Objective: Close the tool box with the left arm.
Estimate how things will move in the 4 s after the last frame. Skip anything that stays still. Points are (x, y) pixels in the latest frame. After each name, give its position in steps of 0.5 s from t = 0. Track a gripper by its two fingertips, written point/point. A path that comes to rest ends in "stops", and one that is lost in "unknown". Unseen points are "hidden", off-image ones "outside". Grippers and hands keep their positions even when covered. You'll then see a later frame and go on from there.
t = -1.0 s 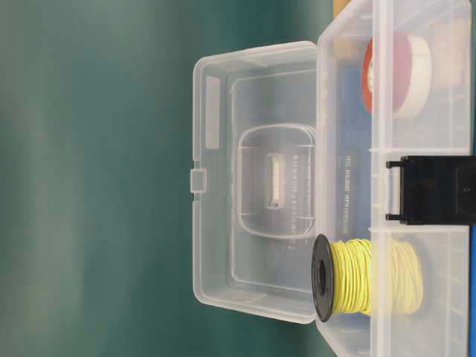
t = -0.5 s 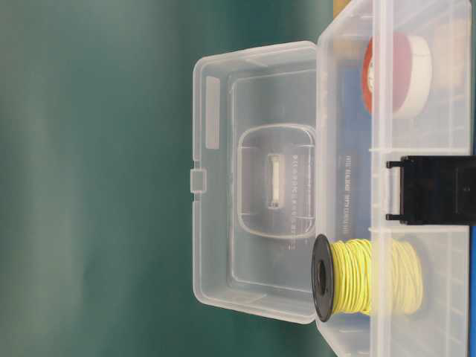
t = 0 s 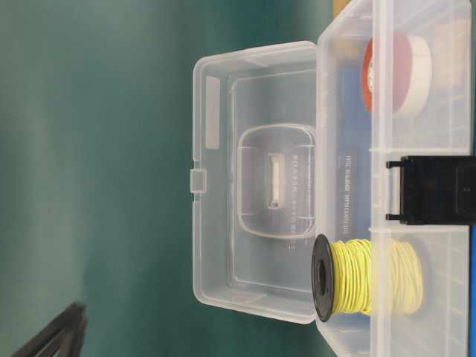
translucent plastic tool box lid: (255, 182) (255, 182) (255, 182) (264, 181) (286, 180) (309, 178) (319, 178) stops
black robot gripper: (81, 303)/(84, 307) (161, 251)/(164, 254) (209, 232)/(212, 236) (216, 242)/(219, 251) (205, 268)/(209, 290) (193, 294)/(198, 328) outside outside outside

